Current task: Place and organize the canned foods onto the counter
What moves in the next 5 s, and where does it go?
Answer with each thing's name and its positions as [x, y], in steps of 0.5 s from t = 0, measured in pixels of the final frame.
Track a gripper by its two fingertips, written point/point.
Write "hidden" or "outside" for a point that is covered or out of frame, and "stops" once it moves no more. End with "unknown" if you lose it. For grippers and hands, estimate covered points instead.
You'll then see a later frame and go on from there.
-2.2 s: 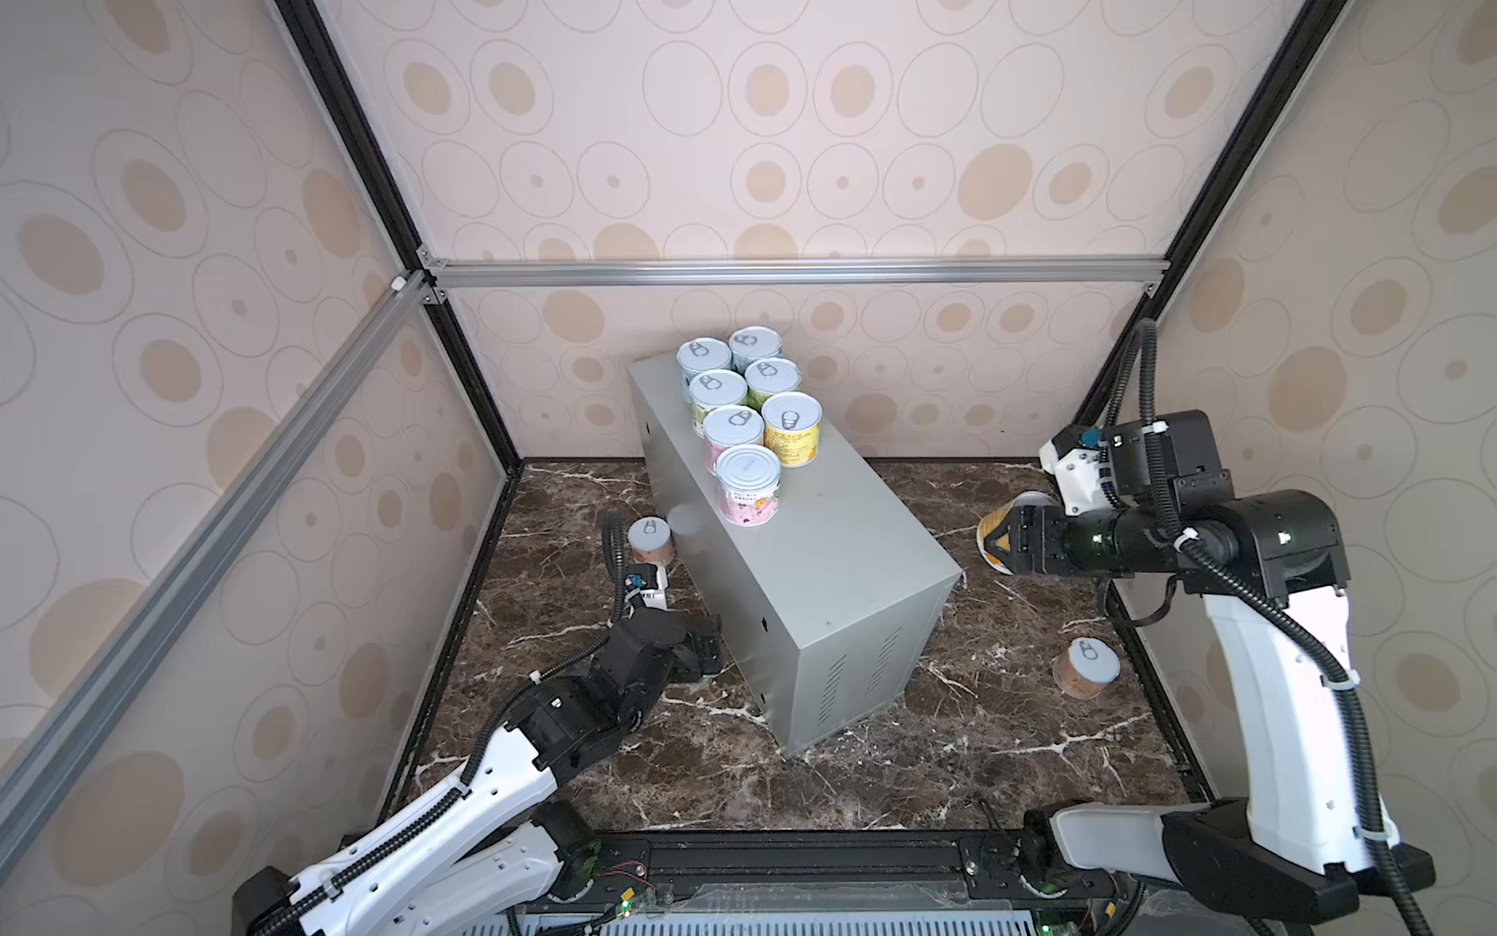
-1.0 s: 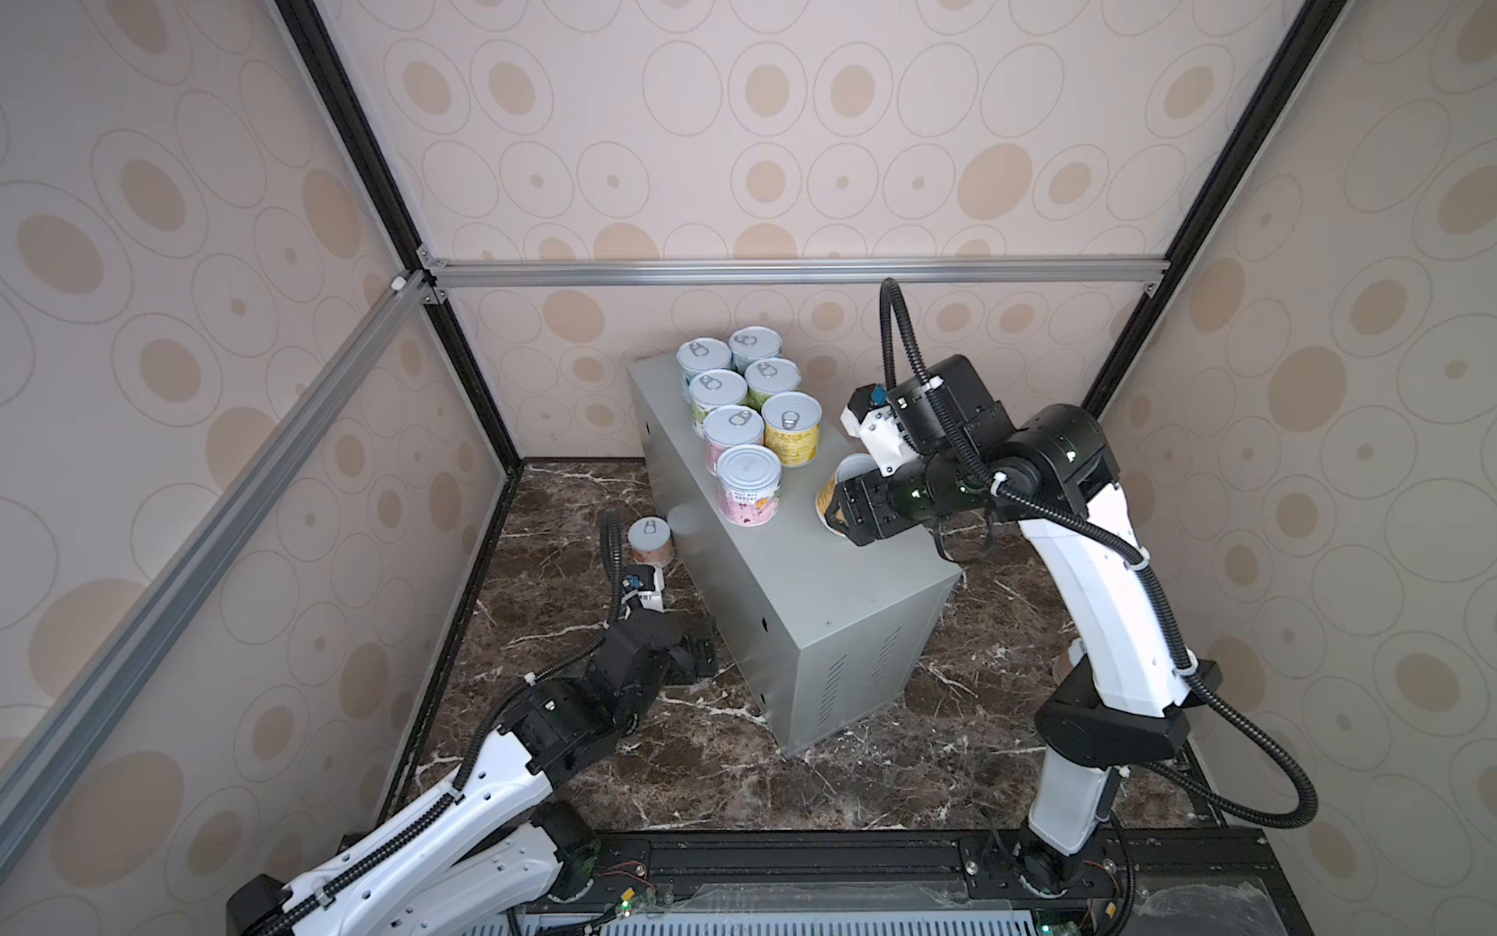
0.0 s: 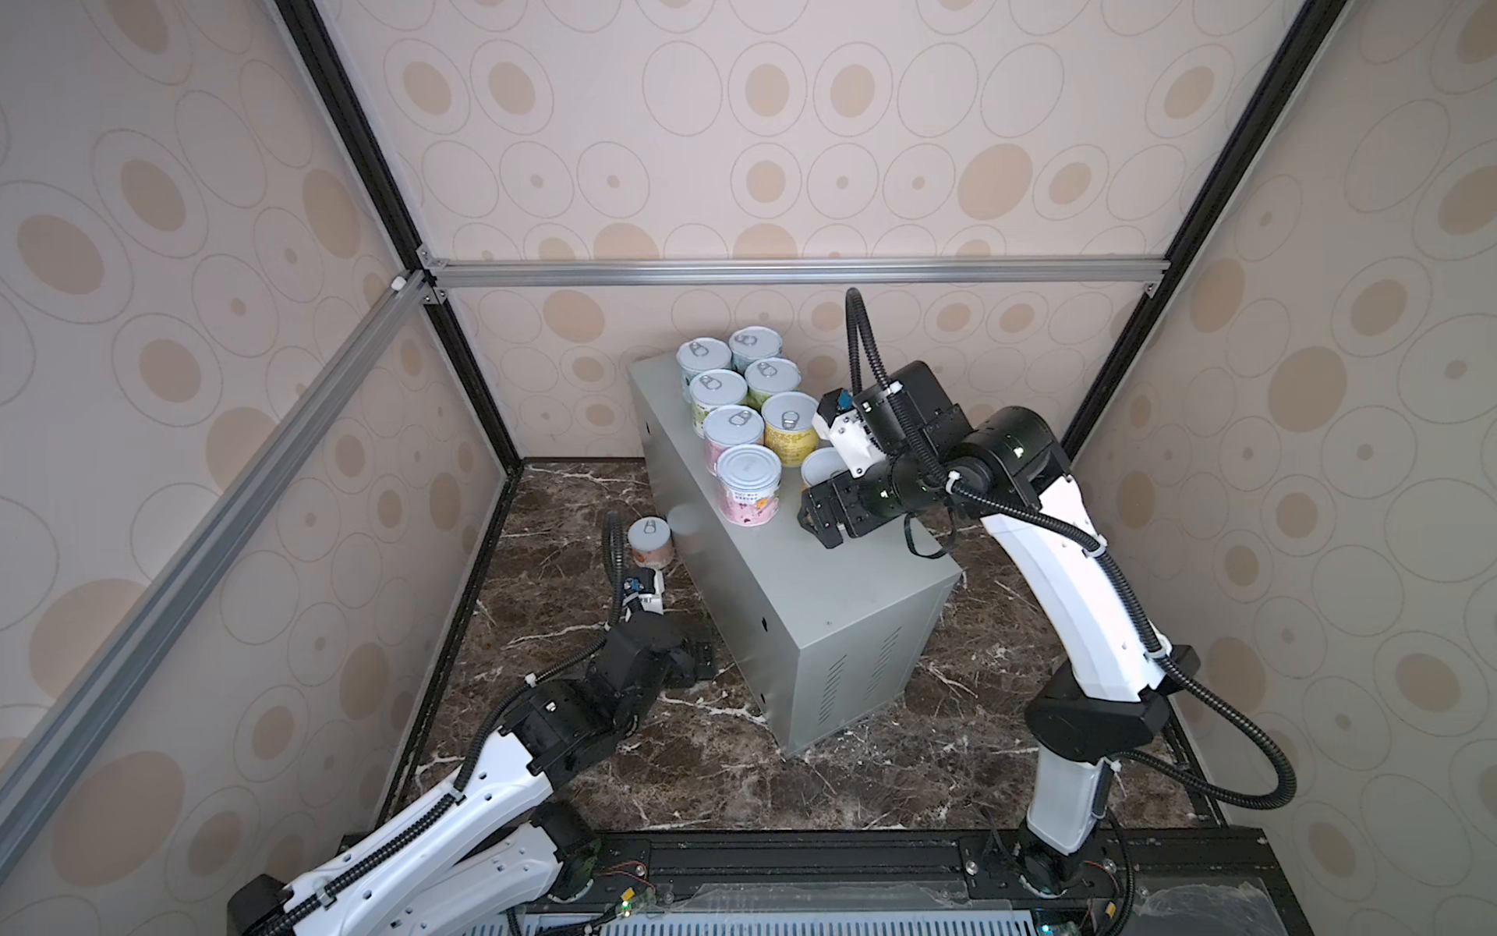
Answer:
robot's left gripper: [645, 628]/[711, 626] [643, 631]/[709, 629] [641, 632]/[707, 629] [640, 631]/[706, 628] [641, 631]/[707, 629] [636, 633]/[703, 631] [618, 626]/[687, 620] [571, 621]/[641, 601] [581, 609]/[638, 582] [604, 550]/[653, 525] [600, 541]/[642, 512]
robot's right gripper: [802, 522]/[861, 492] [825, 535]/[885, 503] [827, 524]/[862, 506] [814, 513]/[844, 498] [816, 504]/[846, 490] [814, 502]/[854, 486] [883, 527]/[942, 506] [912, 569]/[975, 564] [958, 542]/[1014, 559] [958, 579]/[1003, 613] [946, 577]/[988, 610]

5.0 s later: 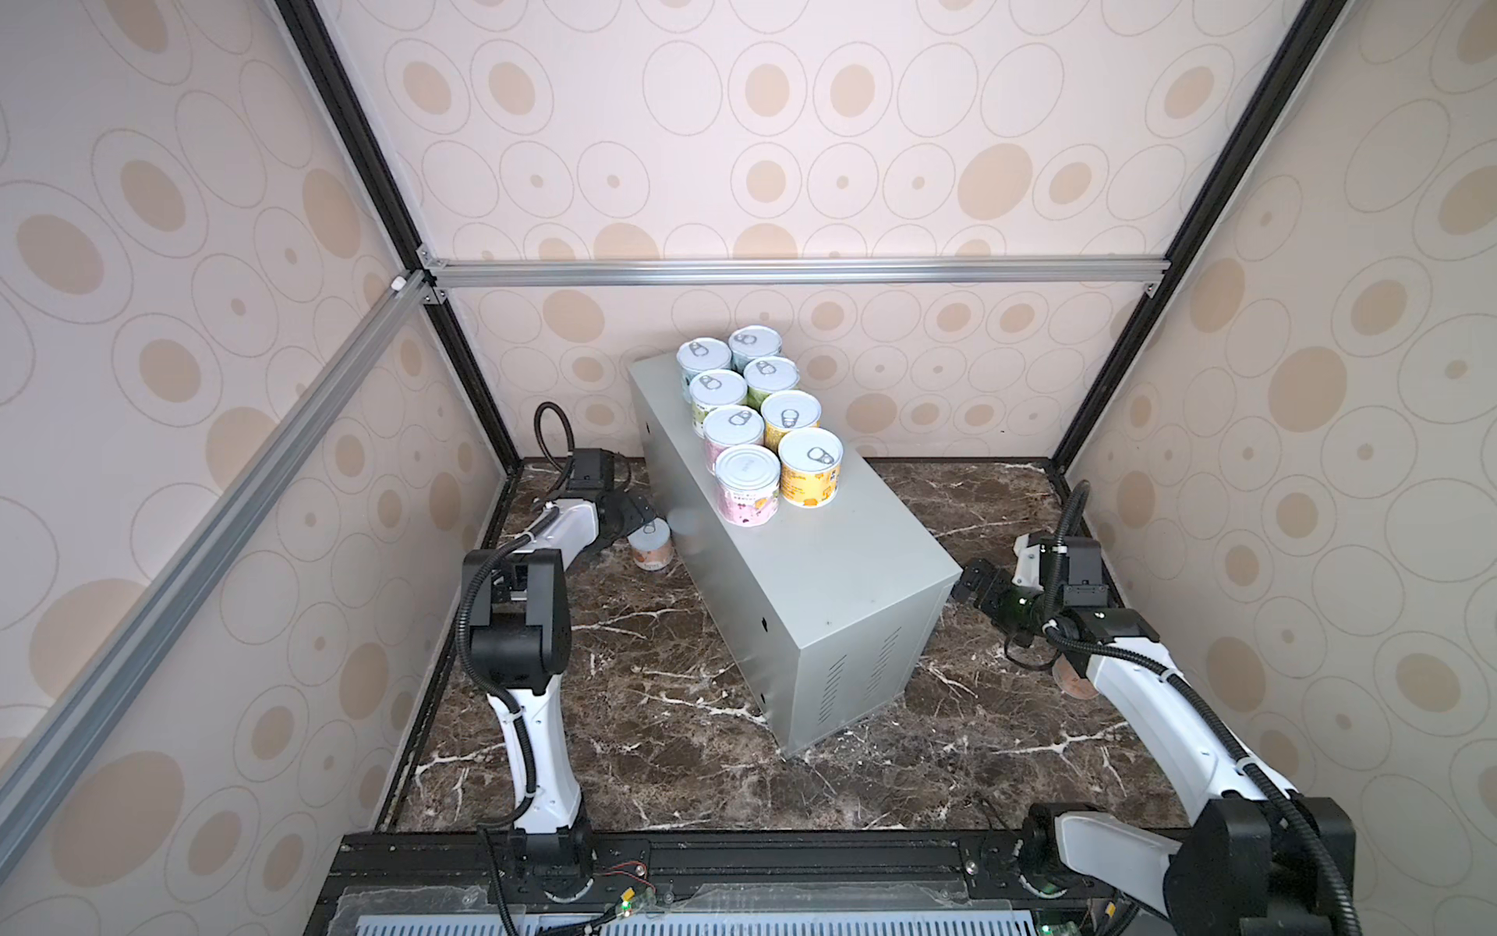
peach-colored can: [650, 543] [650, 548] [652, 560] [654, 584] [652, 596] [650, 599] [650, 599] [650, 599] [648, 599] hidden hidden
robot's left gripper: [600, 541]/[642, 512] [609, 534]/[648, 505] [609, 550]/[648, 524] [619, 578]/[665, 558] [620, 598]/[668, 581] [622, 602]/[669, 587] [622, 606]/[669, 593] [627, 605]/[667, 594] [622, 606]/[664, 594] [611, 586]/[658, 576] [608, 586]/[660, 584]

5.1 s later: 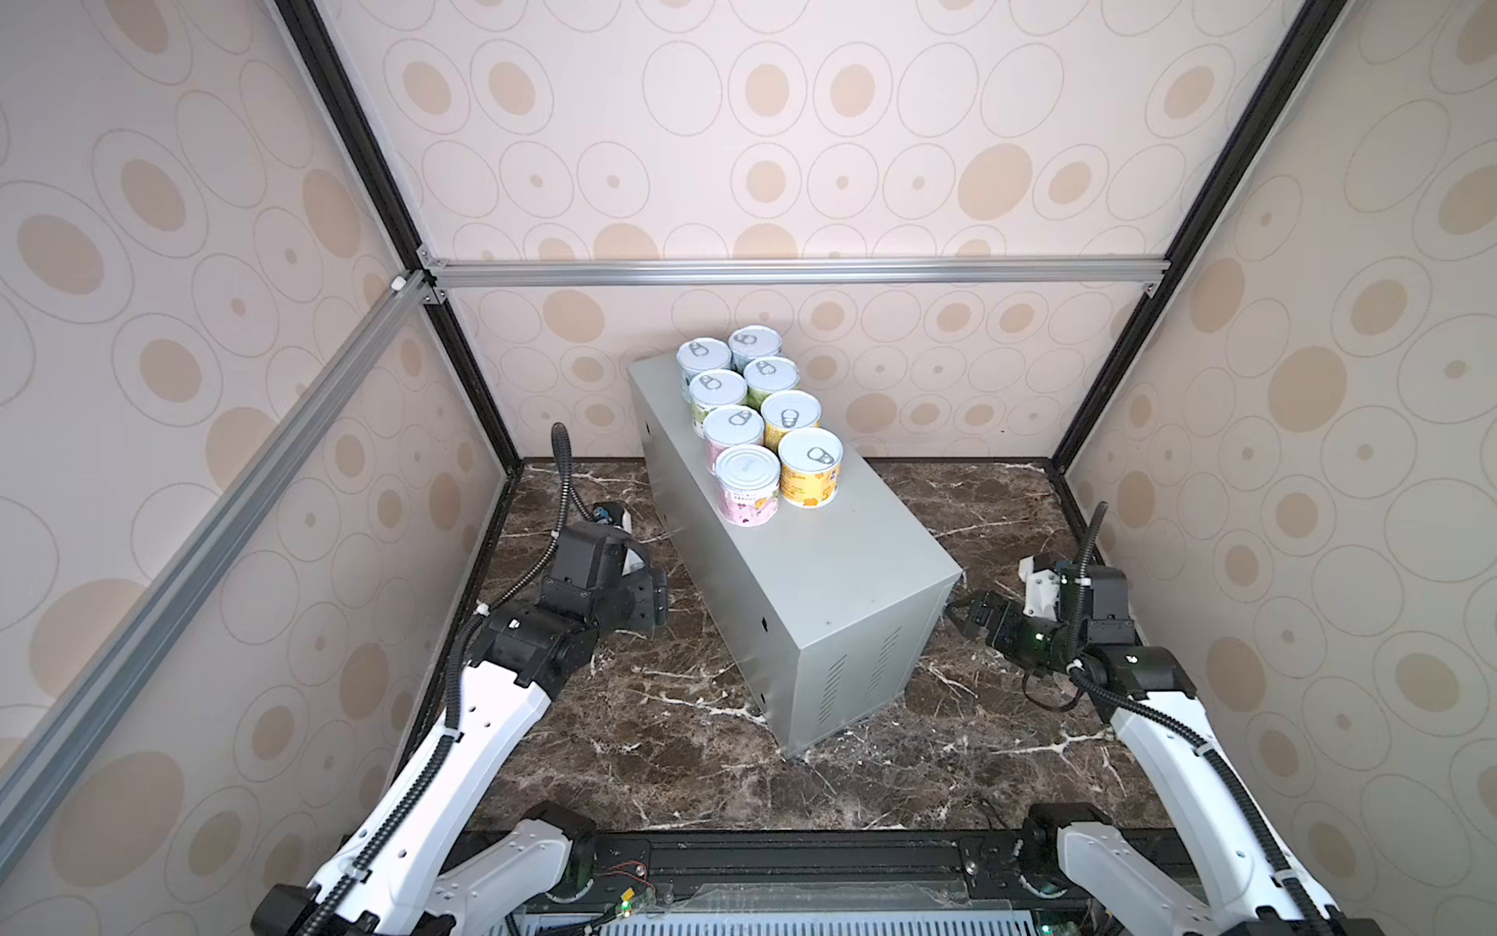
robot's left gripper: [614, 585]/[666, 584] [637, 582]/[692, 592] [683, 579]/[740, 599] [747, 553]/[808, 585] [762, 539]/[823, 571] [753, 527]/[813, 552] [754, 522]/[816, 546] [756, 498]/[837, 524] [690, 508]/[748, 517] [636, 508]/[682, 508] [646, 479]/[687, 478]

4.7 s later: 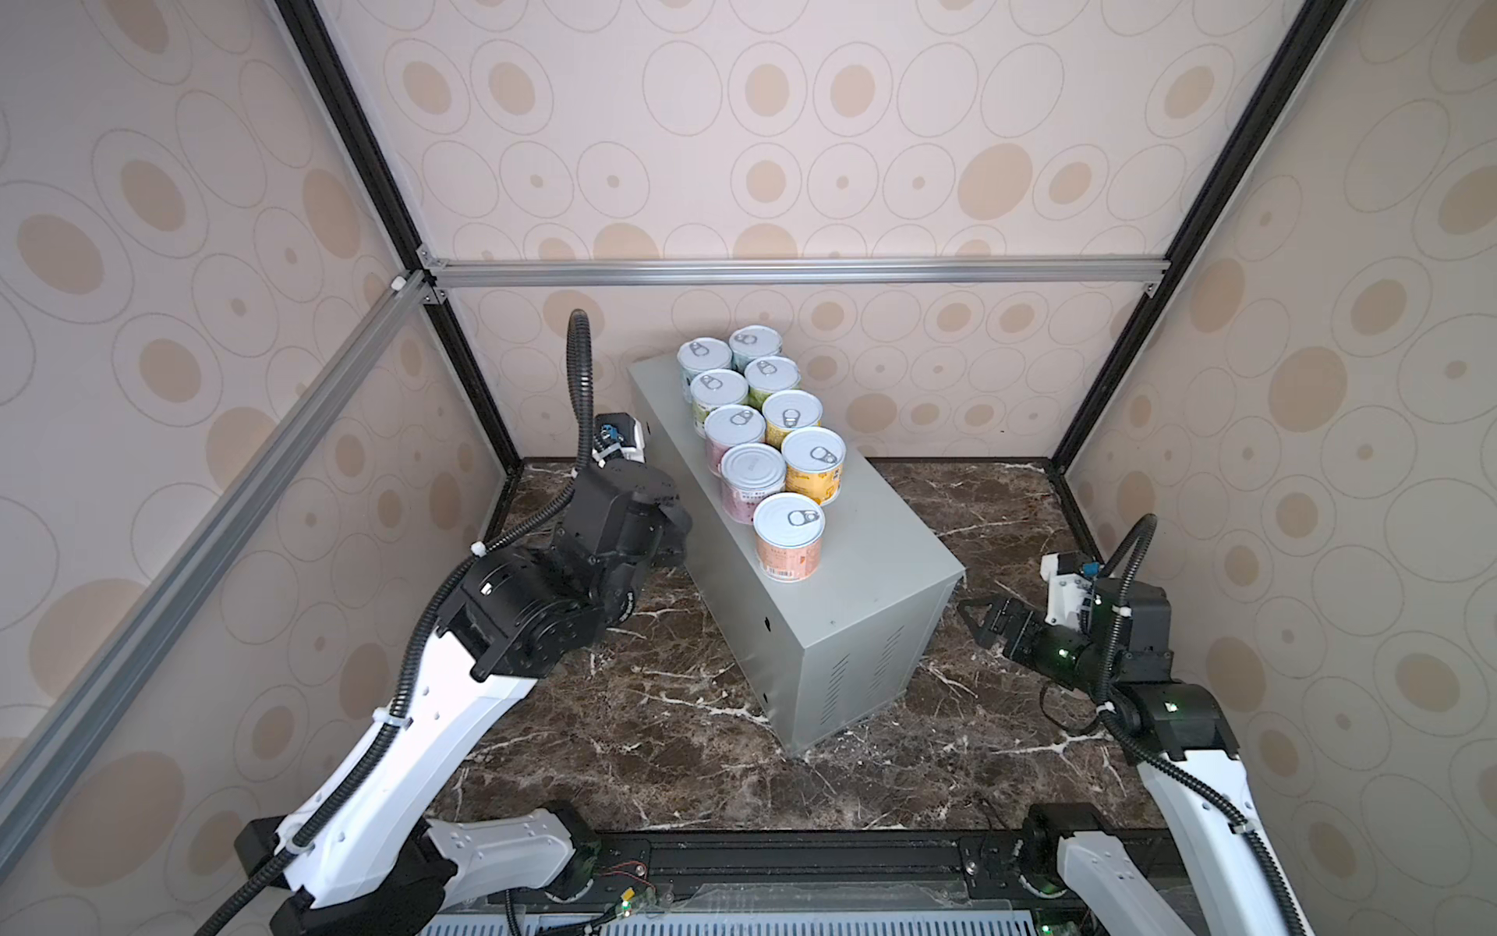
robot's left gripper: [627, 498]/[671, 496] [656, 479]/[696, 480] [668, 471]/[706, 474] [674, 467]/[713, 471] [669, 467]/[710, 471] [617, 500]/[689, 503] [605, 600]/[676, 599] [641, 626]/[706, 632] stops
robot's right gripper: [961, 605]/[1007, 628] [958, 604]/[1004, 627] [951, 601]/[997, 623] [949, 600]/[993, 623] [950, 602]/[995, 624] [977, 614]/[1031, 644] [1012, 631]/[1073, 670] [1071, 648]/[1128, 700] [1073, 654]/[1126, 707] [1061, 646]/[1112, 696] [1046, 627]/[1095, 671]

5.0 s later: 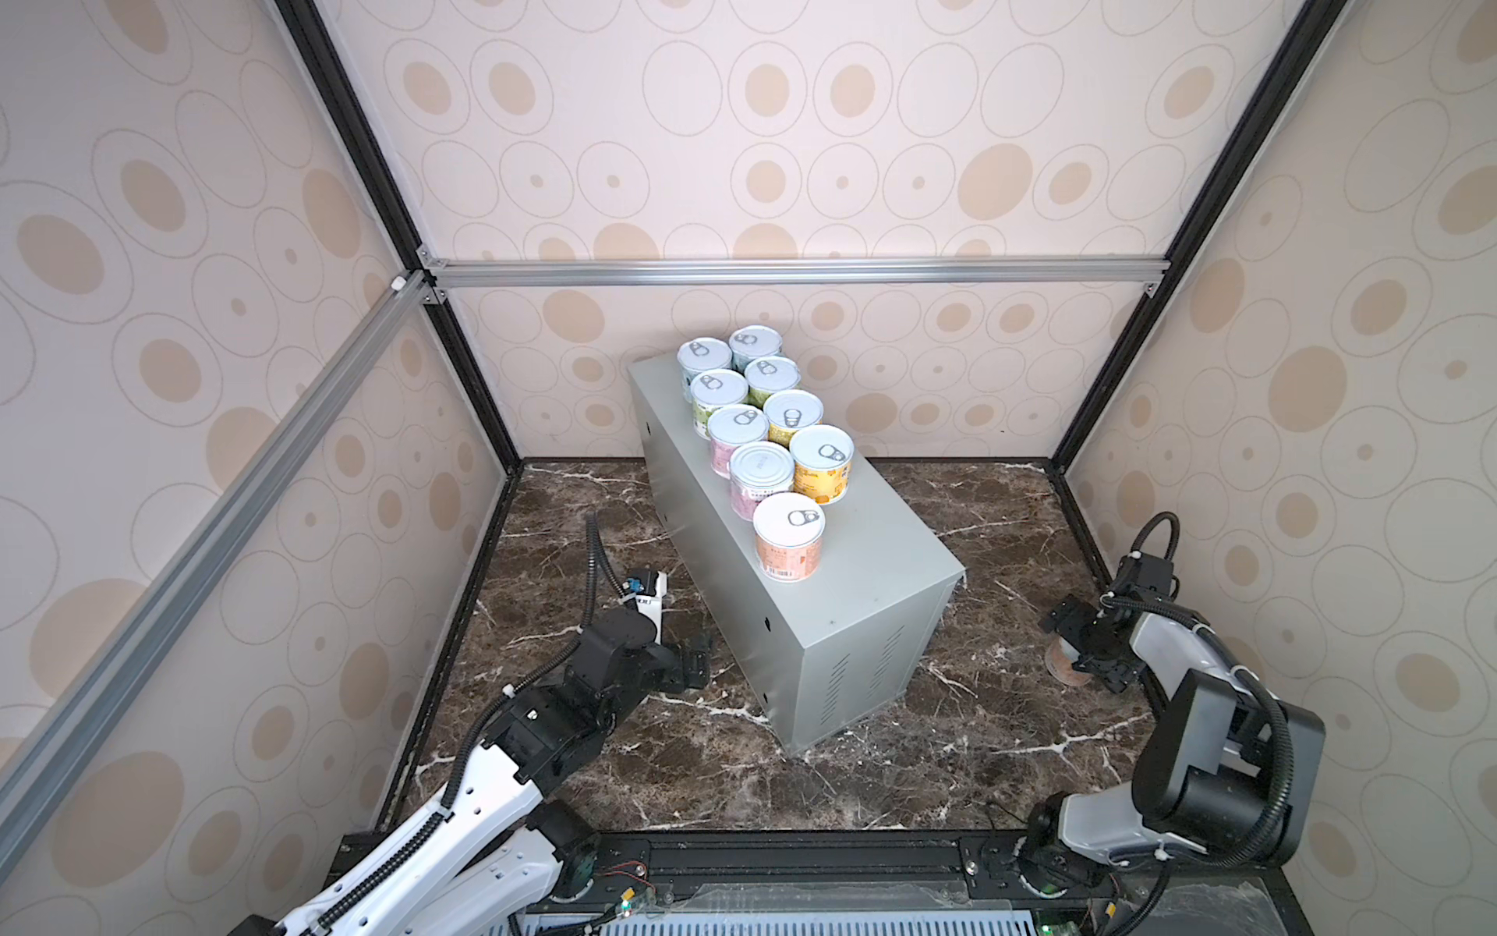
peach-colored can: [1076, 658] [1048, 631] [1043, 622] [1043, 622] [1042, 622] [1041, 622] [1040, 621] [1038, 620] [1038, 629] [1046, 626] [1053, 607]
robot's right gripper: [1046, 627]/[1095, 671] [1021, 590]/[1073, 626] [1024, 594]/[1077, 629] [1022, 592]/[1076, 625] [1014, 598]/[1067, 631] [1010, 599]/[1063, 631] [1008, 607]/[1059, 637] [1014, 612]/[1057, 638] [1014, 625]/[1055, 650] [1022, 612]/[1066, 638] [1031, 584]/[1075, 612]

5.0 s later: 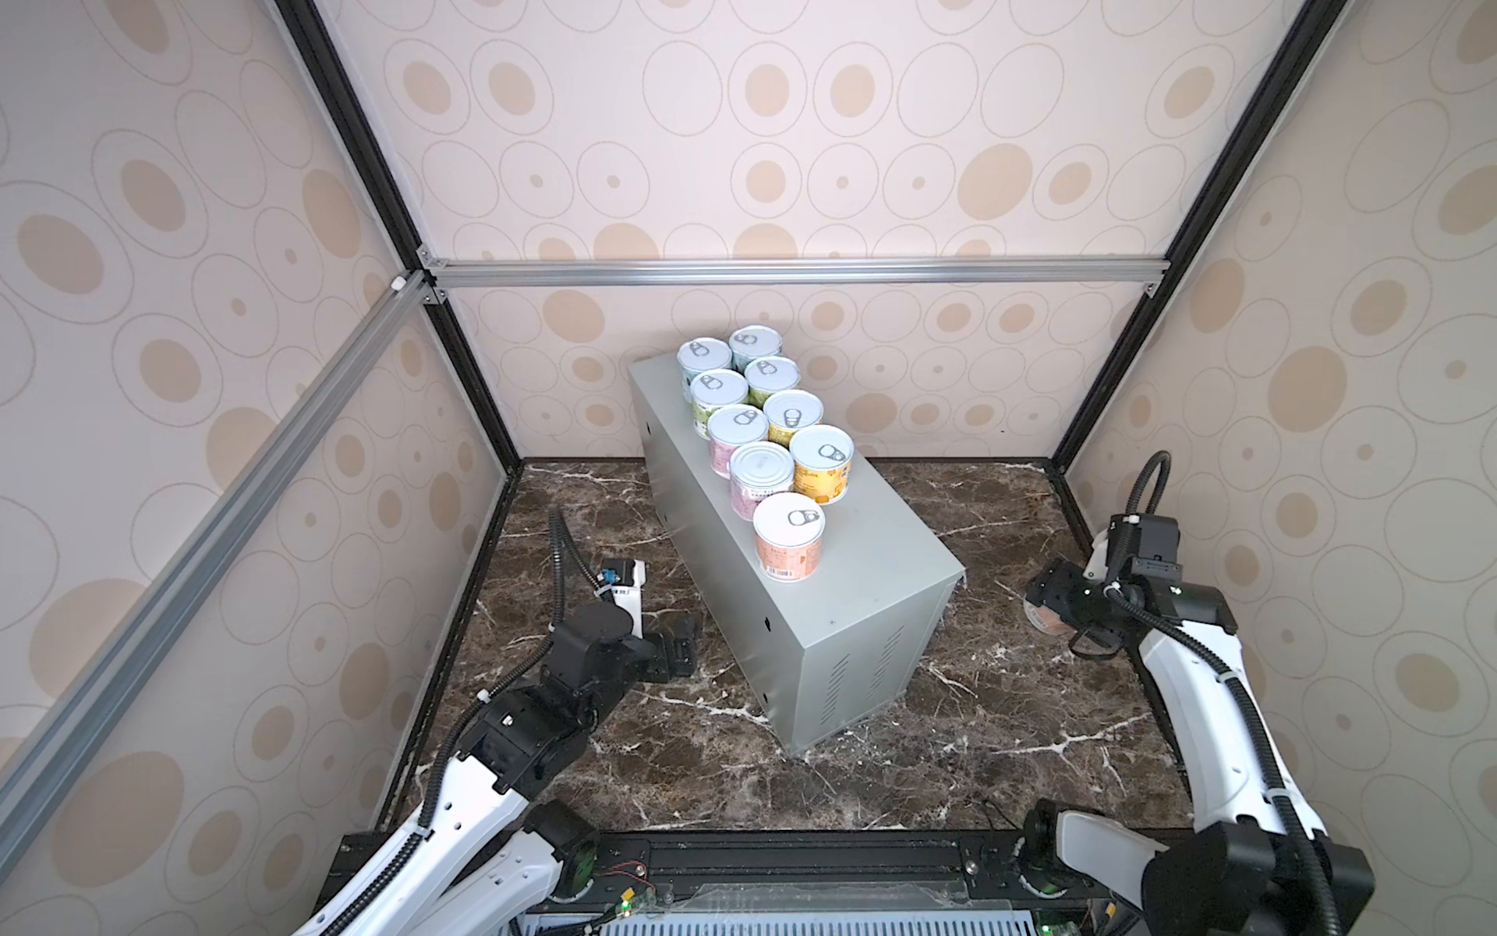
peach-colored can: [1053, 608] [1067, 587] [1061, 584] [1070, 560] [1083, 516] [1011, 495] [940, 504] [896, 512] [869, 510] stops
robot's left gripper: [632, 615]/[697, 618] [626, 577]/[696, 579] [616, 540]/[690, 539] [629, 528]/[702, 530] [613, 521]/[690, 526] [604, 539]/[680, 545] [604, 550]/[679, 556] [598, 559]/[674, 565] [594, 564]/[670, 571] stops
robot's right gripper: [1030, 586]/[1074, 614] [1042, 564]/[1088, 592] [1034, 562]/[1075, 587] [1037, 537]/[1078, 557] [1048, 492]/[1086, 508] [951, 475]/[994, 477] [905, 518]/[953, 505] [853, 522]/[904, 501] [835, 525]/[885, 504] stops

